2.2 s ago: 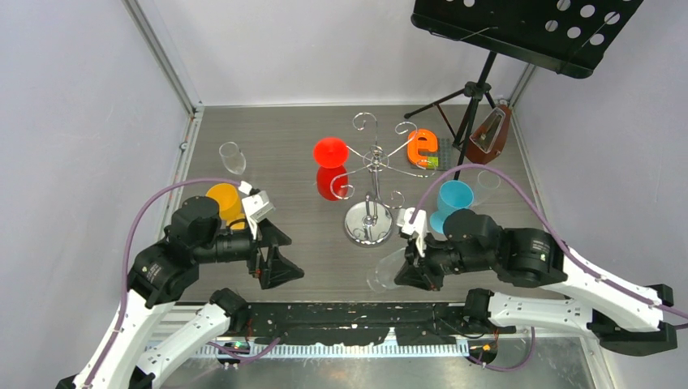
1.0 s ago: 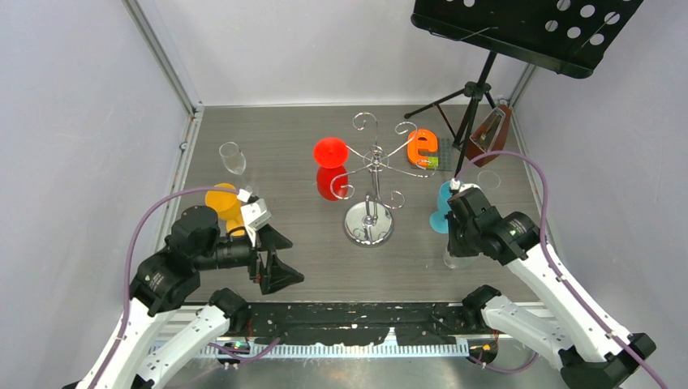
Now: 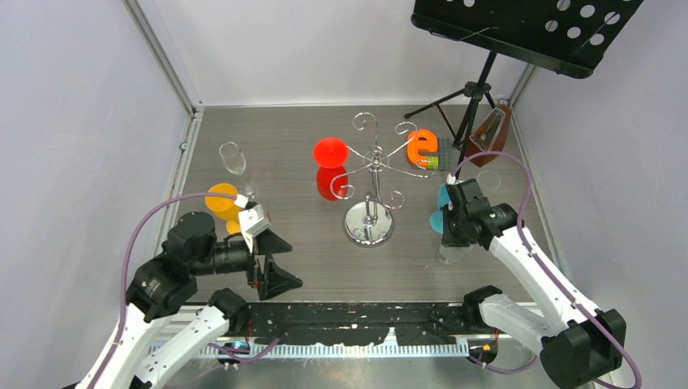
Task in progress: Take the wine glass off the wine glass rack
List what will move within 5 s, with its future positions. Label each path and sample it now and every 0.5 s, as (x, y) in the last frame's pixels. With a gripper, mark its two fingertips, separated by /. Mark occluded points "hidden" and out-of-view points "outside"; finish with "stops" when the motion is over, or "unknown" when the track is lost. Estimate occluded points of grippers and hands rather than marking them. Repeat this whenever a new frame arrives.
robot's left gripper: (293, 250)/(304, 280) (293, 249)/(305, 278) (286, 235)/(302, 262) (290, 201)/(311, 219) (305, 173)/(323, 169) (315, 159)/(325, 152) (319, 157)/(326, 152) (320, 155)/(325, 151) (323, 153)/(326, 150) (326, 151)/(329, 149) (330, 149)/(330, 149)
robot's right gripper: (446, 242)/(447, 242) (444, 240)/(451, 240) (446, 211)/(468, 211) (456, 198)/(487, 197) (459, 196)/(490, 194) (457, 202)/(487, 200) stops

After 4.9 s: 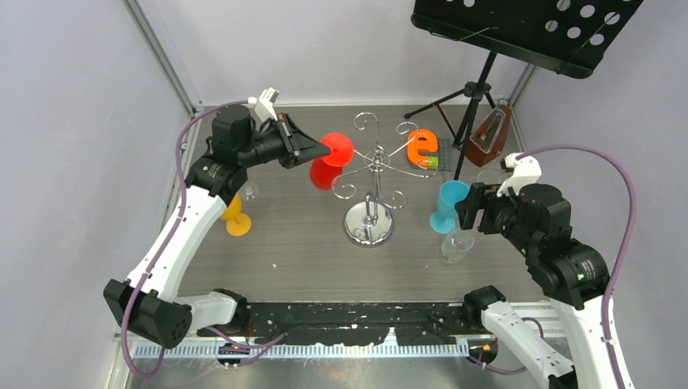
red wine glass: (331, 161) (327, 154) (325, 148) (334, 146) (327, 156) (315, 169) (305, 188) (299, 217) (297, 238) (302, 241) (307, 243)
robot's left gripper: (330, 150)/(330, 150) (327, 140)/(327, 140) (323, 135)/(323, 135) (333, 129)/(333, 129) (342, 145)/(342, 144) (328, 156)/(328, 156) (303, 184)/(303, 184) (299, 229)/(299, 229) (304, 254)/(304, 254) (317, 272)/(317, 272) (329, 281)/(329, 282)
robot's right gripper: (457, 204)/(486, 202) (458, 204)/(487, 202) (458, 204)/(487, 202) (458, 204)/(487, 202) (456, 204)/(485, 201) (456, 203)/(485, 202) (446, 201)/(473, 197) (428, 204)/(450, 193) (372, 222)/(393, 205) (342, 243)/(364, 224) (325, 263)/(347, 245)

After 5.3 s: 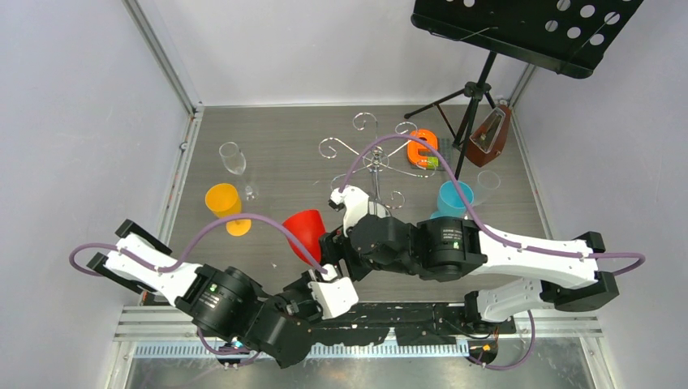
red wine glass: (311, 245) (308, 248) (304, 250) (313, 251) (333, 247) (359, 240) (374, 244) (364, 247) (352, 249) (343, 249) (333, 249)
robot's left gripper: (332, 288)/(332, 288) (332, 296)/(332, 296) (330, 292)/(330, 292) (328, 284)/(338, 307) (317, 255)/(334, 288) (318, 242)/(336, 274) (318, 229)/(335, 252) (313, 231)/(328, 241) (312, 242)/(326, 245) (314, 248)/(321, 249) (316, 248)/(316, 248)
robot's right gripper: (317, 272)/(340, 255) (311, 278)/(329, 266) (313, 277)/(315, 276) (318, 274)/(320, 272) (346, 265)/(348, 264) (372, 255)/(374, 253) (389, 259)/(390, 256) (381, 259)/(382, 256) (372, 255)/(373, 252) (360, 256)/(361, 253) (358, 255)/(359, 251)

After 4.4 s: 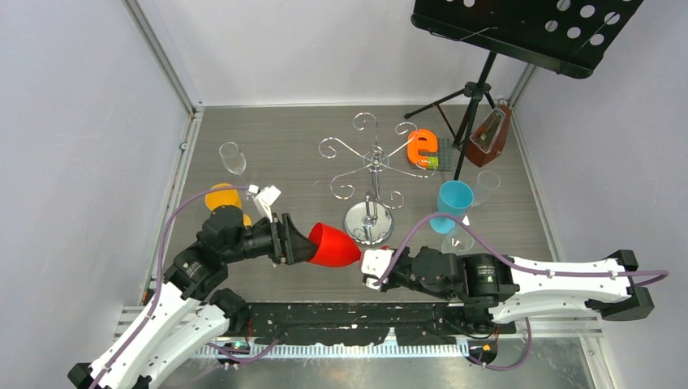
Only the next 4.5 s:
red wine glass: (344, 249) (335, 249) (322, 245) (297, 224) (282, 204) (275, 199) stops
robot's left gripper: (313, 247)/(323, 249) (317, 248)/(317, 248) (303, 244)/(303, 244) (278, 222)/(278, 222) (265, 200)/(265, 200) (257, 194)/(257, 194) (255, 193)/(255, 193) (248, 193)/(261, 191) (236, 183)/(269, 179) (245, 183)/(276, 181)
robot's right gripper: (362, 256)/(363, 253) (359, 255)/(359, 252) (360, 260)/(370, 233) (368, 256)/(385, 225) (377, 252)/(399, 217) (379, 257)/(400, 222) (382, 261)/(402, 226) (382, 261)/(404, 228) (386, 244)/(414, 215) (406, 207)/(442, 182)

